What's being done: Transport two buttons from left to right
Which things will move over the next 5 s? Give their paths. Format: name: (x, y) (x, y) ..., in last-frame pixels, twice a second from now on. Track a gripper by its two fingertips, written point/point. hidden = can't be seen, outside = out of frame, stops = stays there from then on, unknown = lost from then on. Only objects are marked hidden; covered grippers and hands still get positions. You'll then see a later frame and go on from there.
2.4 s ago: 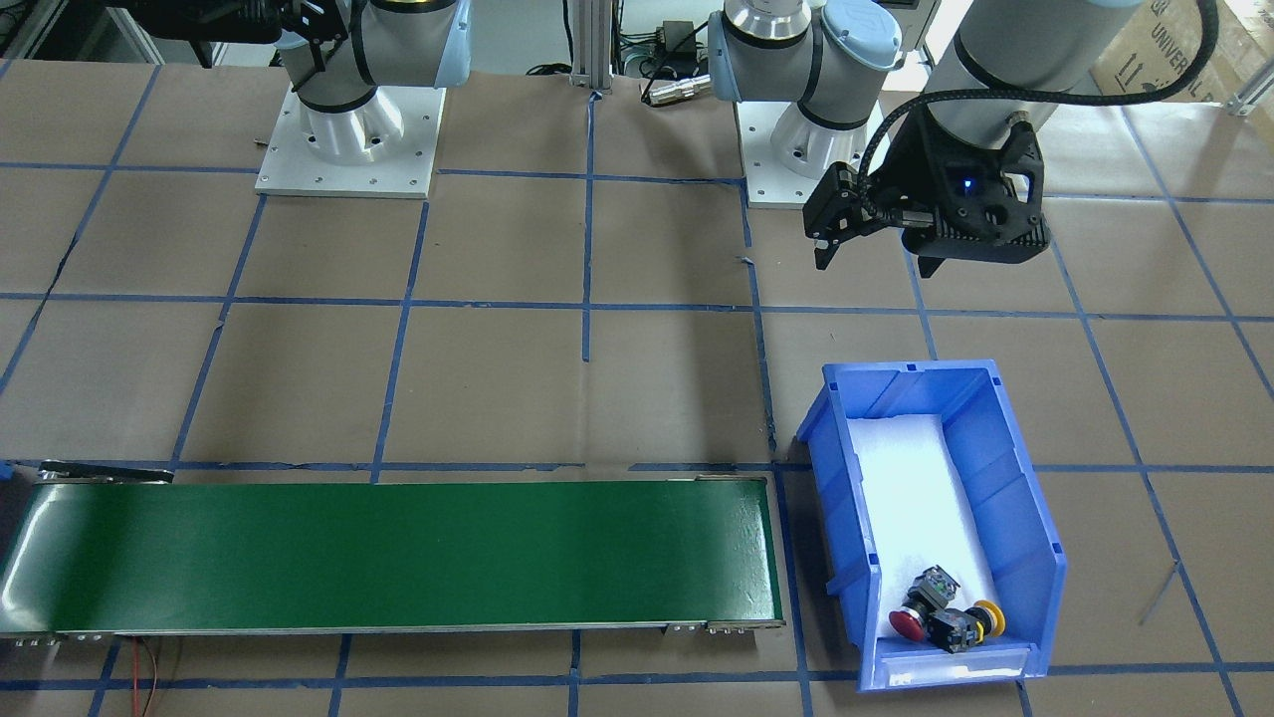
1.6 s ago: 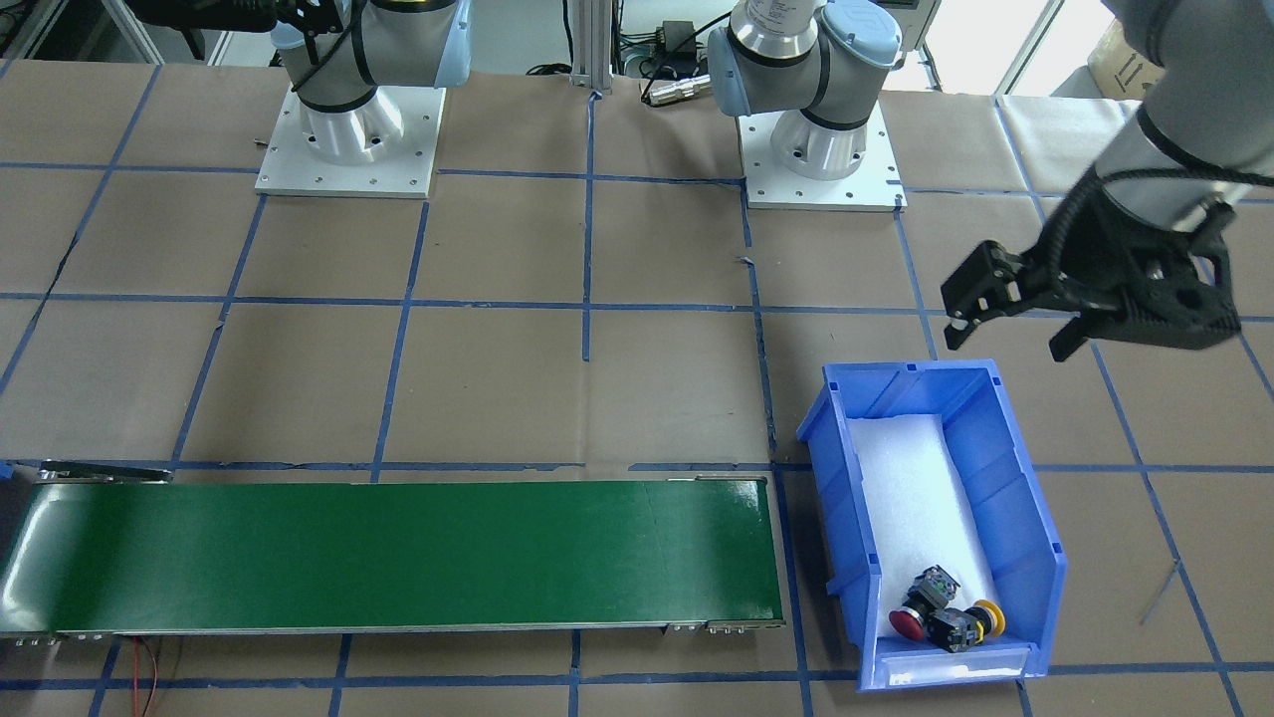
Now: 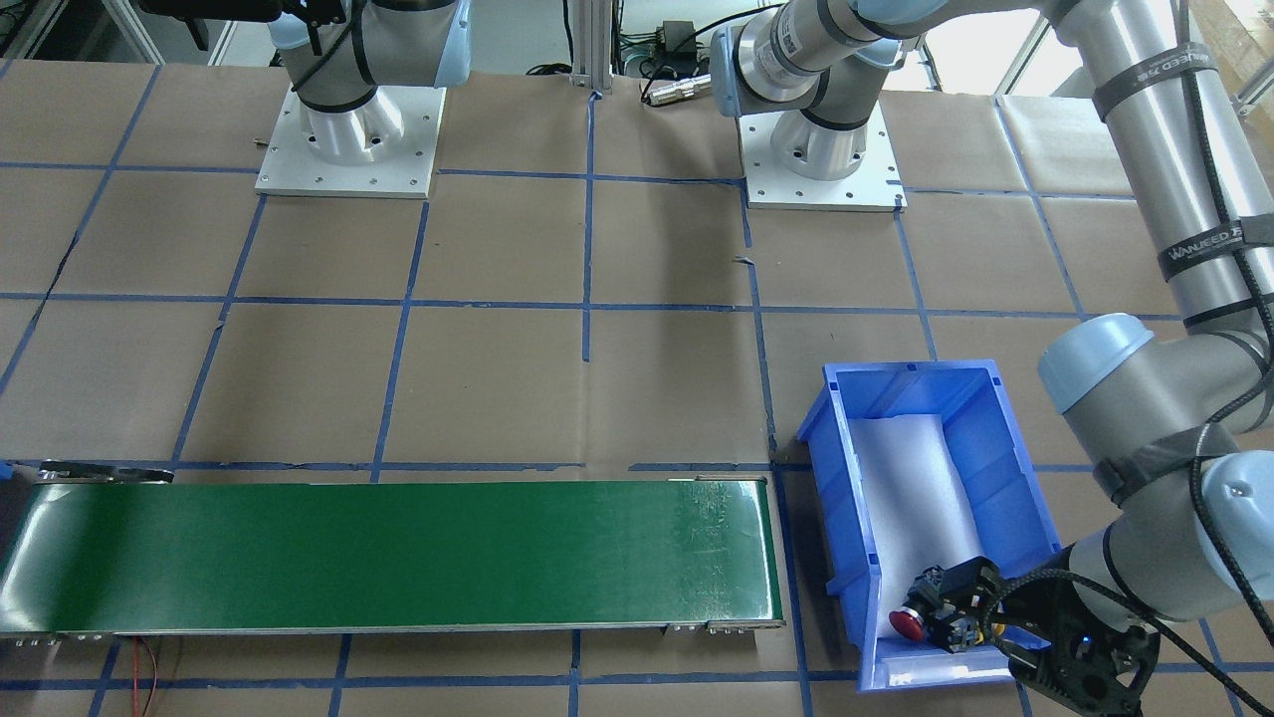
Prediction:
robot's left gripper: (1034, 660)/(948, 616) (1002, 670)/(924, 614) (1007, 669)/(929, 612) (1005, 667)/(928, 610) (1002, 665)/(926, 608) (999, 663)/(923, 607) (994, 662)/(929, 614) (986, 659)/(934, 620) (981, 657)/(939, 626) (989, 654)/(947, 623) (988, 627)/(942, 596)
robot's right gripper: (315, 52)/(210, 46) (317, 33)/(212, 27) outside outside outside outside (339, 14)/(239, 10) (343, 39)/(240, 38) (346, 38)/(242, 38) (345, 25)/(240, 24) (343, 28)/(238, 26)

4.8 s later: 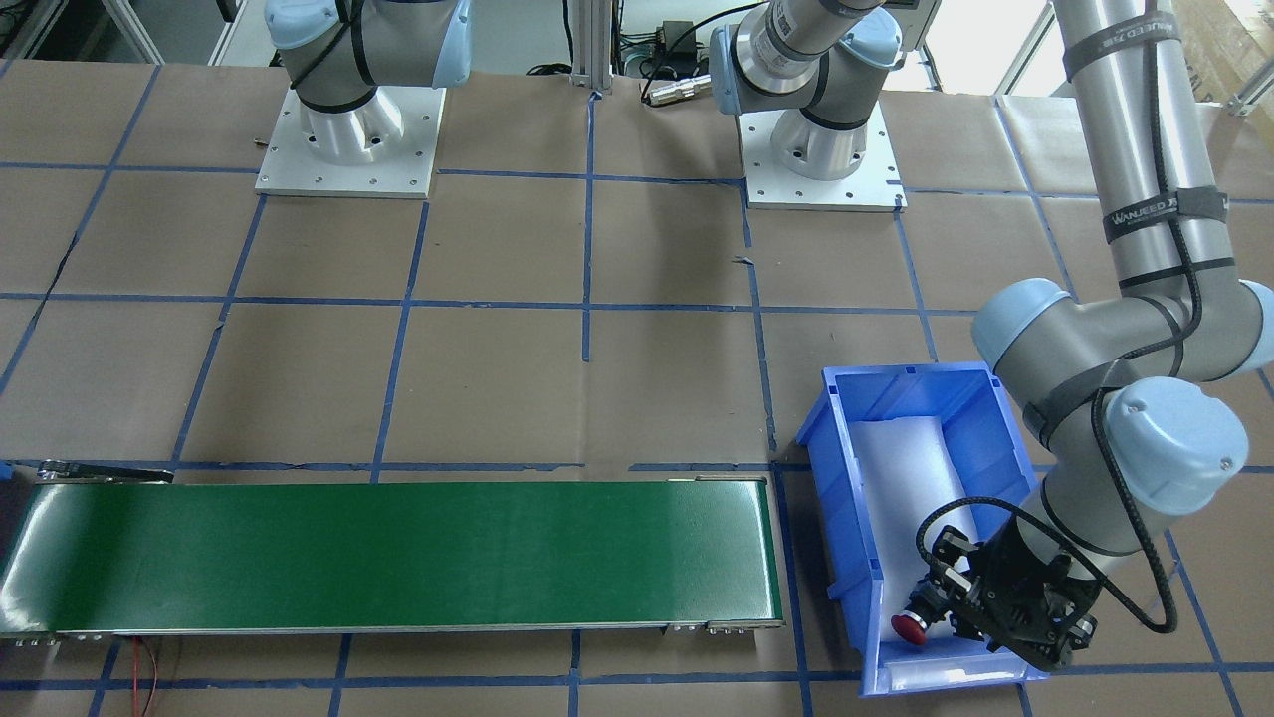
yellow push button: hidden hidden hidden hidden hidden hidden hidden (591, 526) (581, 526) (571, 526) (557, 526)
robot's left gripper: (988, 642)/(944, 611) (978, 586)/(927, 556) (883, 579)/(828, 551) (755, 621)/(708, 594) (707, 614)/(662, 588) (673, 597)/(624, 569) (688, 595)/(624, 560) (900, 634)/(799, 604) (1019, 650)/(923, 630) (1019, 654)/(925, 615) (1015, 646)/(928, 596)
robot's right gripper: (343, 22)/(238, 21) (345, 53)/(241, 52) (345, 110)/(242, 110) (346, 142)/(242, 144) (342, 170)/(236, 172) (350, 204)/(247, 208) (355, 226)/(252, 231) (354, 231)/(251, 236) (360, 271)/(257, 284) (373, 338)/(282, 382) (440, 377)/(385, 448)

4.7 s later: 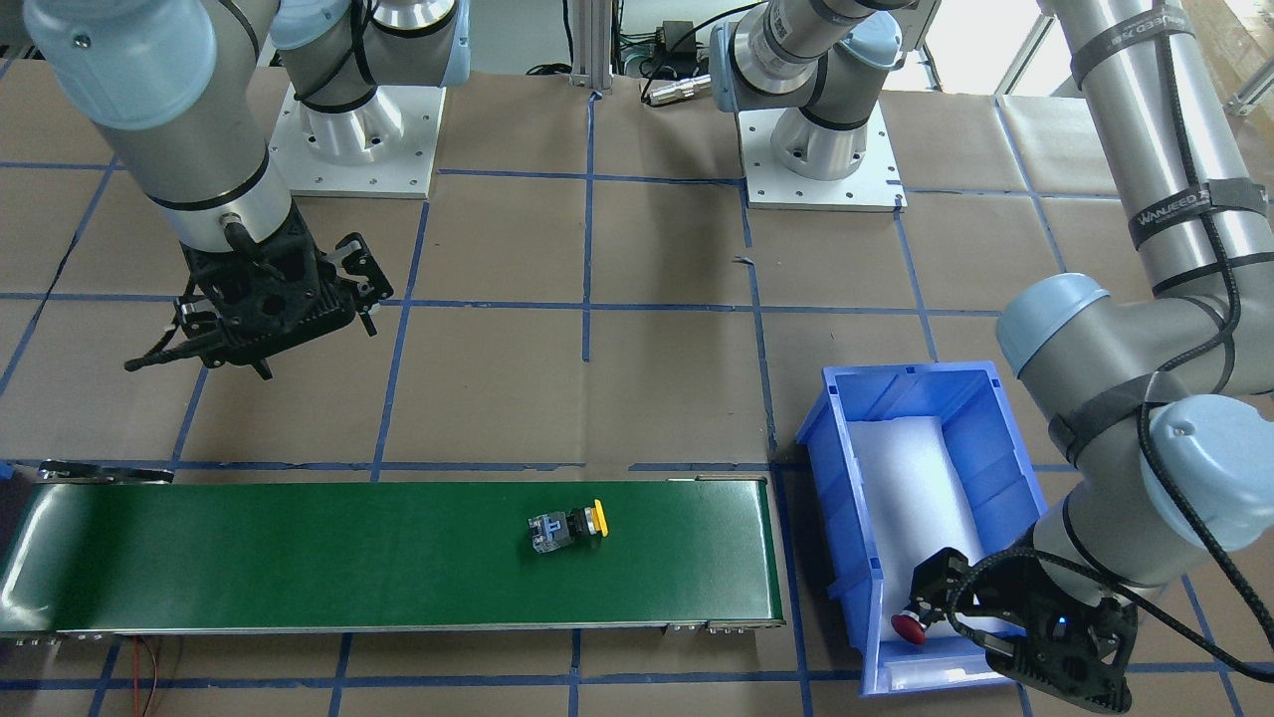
yellow push button: (567, 526) (551, 526) (536, 526) (523, 527) (511, 528) (500, 531) (467, 540) (384, 558) (135, 496) hidden hidden
robot's left gripper: (1012, 650)/(921, 607) (1026, 645)/(941, 593) (1012, 639)/(932, 585) (988, 628)/(916, 578) (984, 629)/(913, 580) (981, 637)/(911, 588) (976, 640)/(906, 592) (975, 641)/(909, 595) (976, 635)/(909, 589) (967, 629)/(902, 584) (957, 625)/(908, 591)
robot's right gripper: (390, 350)/(310, 406) (461, 400)/(421, 475) (458, 436)/(443, 514) (462, 478)/(450, 559) (474, 501)/(464, 583) (477, 500)/(468, 578) (466, 528)/(462, 562) (373, 545)/(363, 577) (128, 475)/(103, 506) outside outside

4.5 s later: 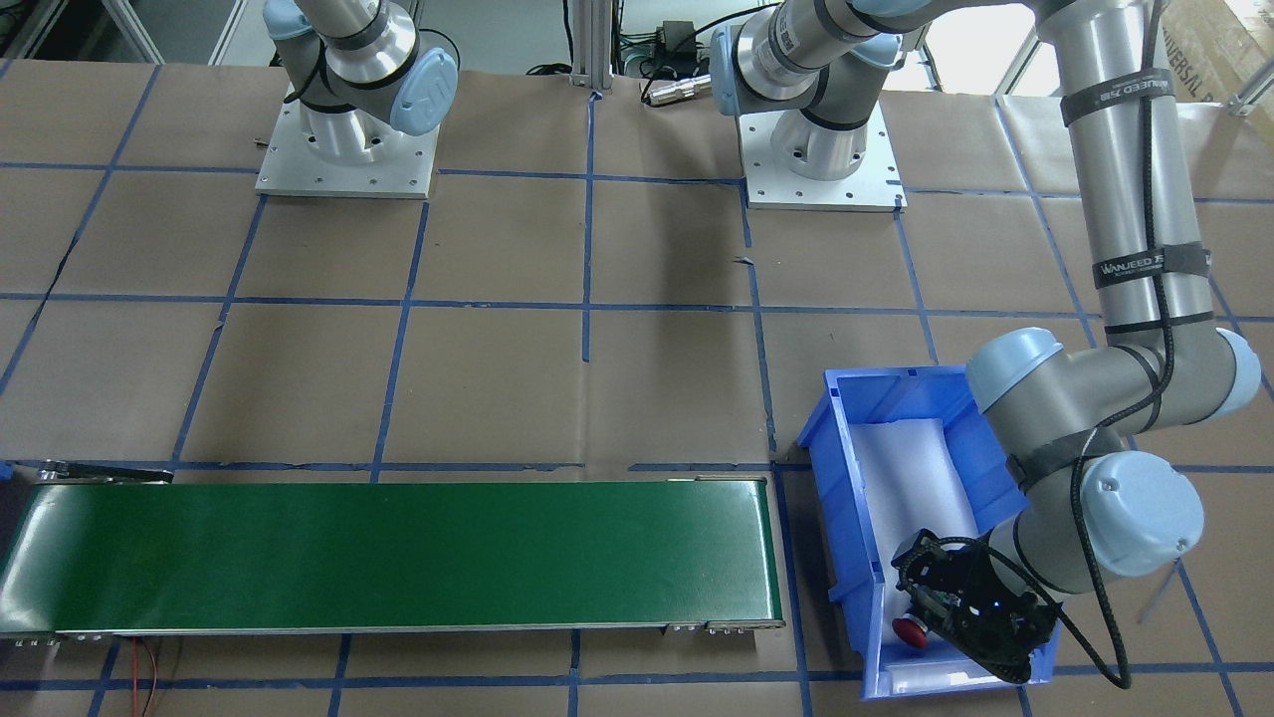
red push button: (926, 609) (947, 591) (969, 574) (955, 551) (897, 523) (844, 529) (793, 546) (750, 560) (717, 570) (688, 578) (676, 578)
robot's left gripper: (966, 629)/(902, 584) (955, 624)/(911, 593) (977, 610)/(942, 588) (1006, 538)/(966, 516) (922, 518)/(881, 499) (844, 529)/(805, 511) (790, 552)/(752, 537) (775, 578)/(730, 560) (833, 572)/(740, 539) (961, 481)/(854, 454) (981, 415)/(878, 392)

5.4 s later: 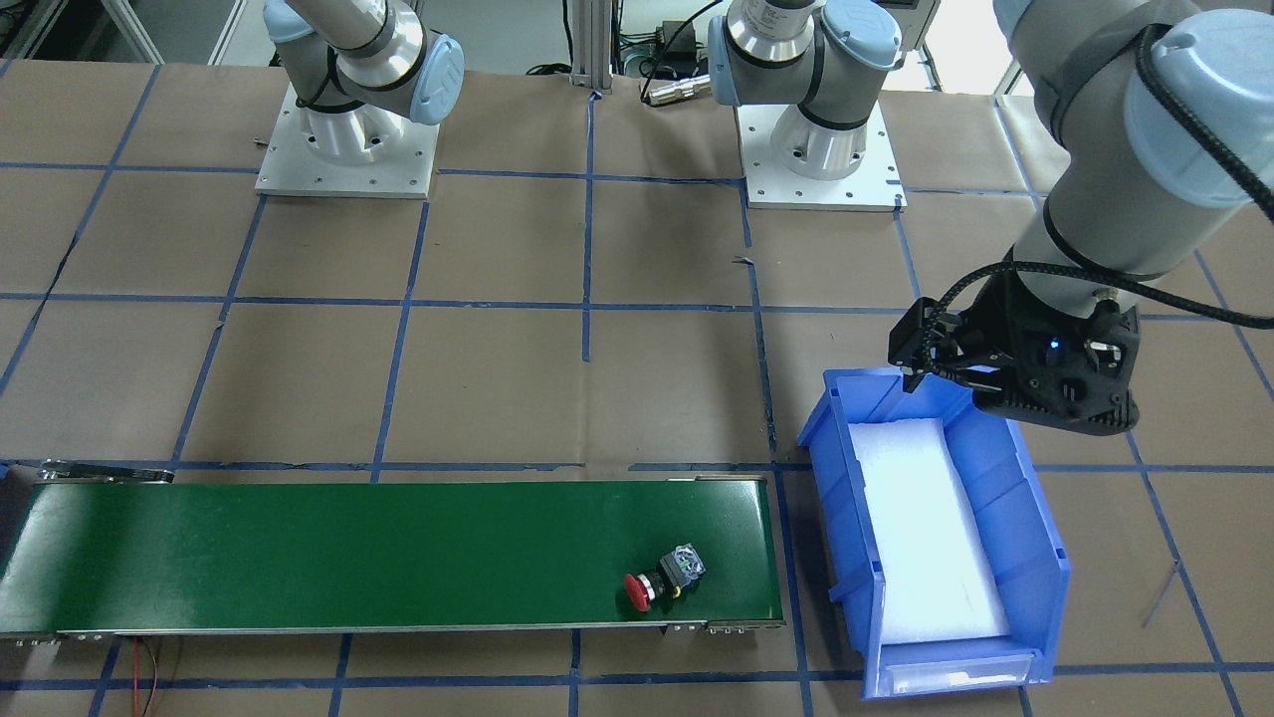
red push button: (665, 578) (652, 578) (639, 578) (625, 578) (611, 578) (597, 578) (583, 578) (571, 580) (558, 580) (546, 580) (536, 580)
robot's left gripper: (1012, 405)/(908, 386) (989, 406)/(888, 383) (971, 420)/(875, 397) (969, 420)/(873, 397) (958, 409)/(863, 386) (937, 381)/(844, 358) (907, 341)/(814, 318) (902, 298)/(808, 280) (905, 276)/(810, 264) stops
robot's right gripper: outside (150, 372)/(38, 455) (315, 298)/(192, 348) (336, 248)/(223, 280) (308, 235)/(202, 255) (307, 284)/(202, 294) (329, 359)/(236, 348) (416, 420)/(339, 390) (480, 474)/(412, 436) (518, 527)/(453, 487) (532, 557)/(464, 517)

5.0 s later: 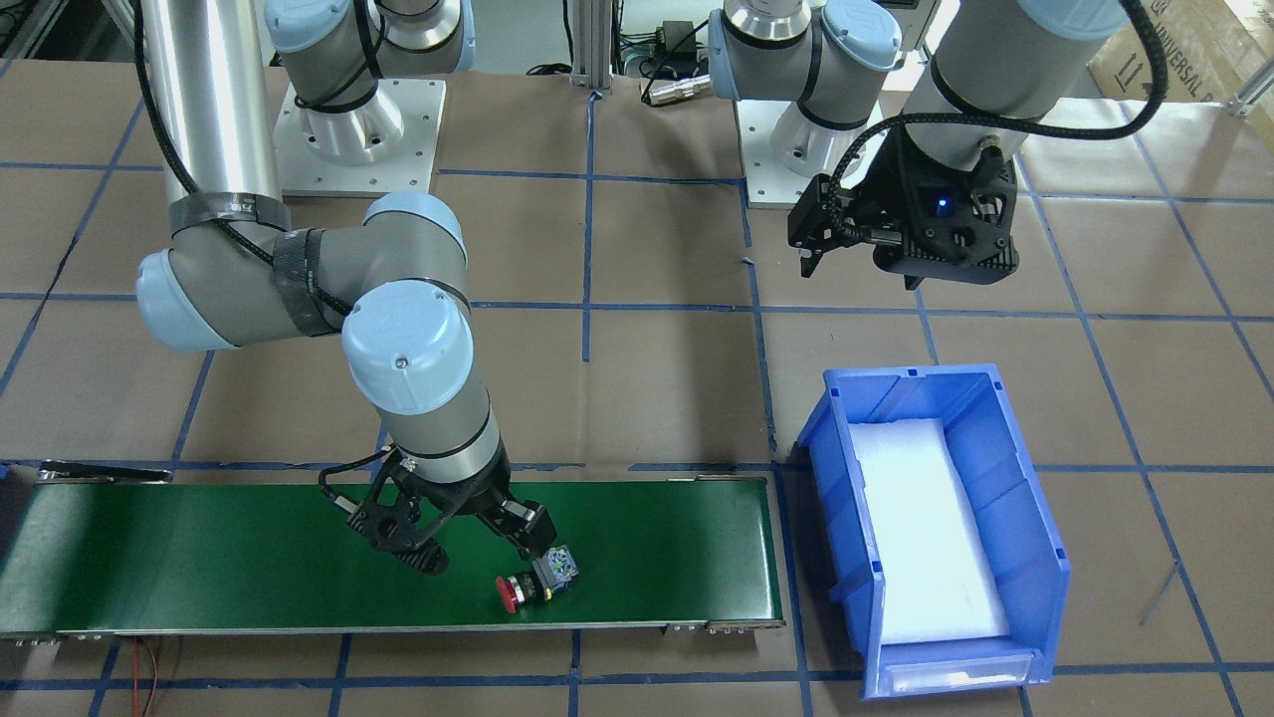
red push button: (538, 580) (522, 581) (504, 583) (489, 584) (474, 585) (392, 567) (233, 526) (73, 485) hidden hidden hidden
robot's right gripper: (532, 556)/(464, 516) (538, 567)/(469, 528) (540, 578)/(472, 543) (537, 580)/(479, 555) (521, 578)/(479, 565) (459, 576)/(411, 575) (321, 532)/(267, 544) (140, 461)/(82, 479) outside outside outside

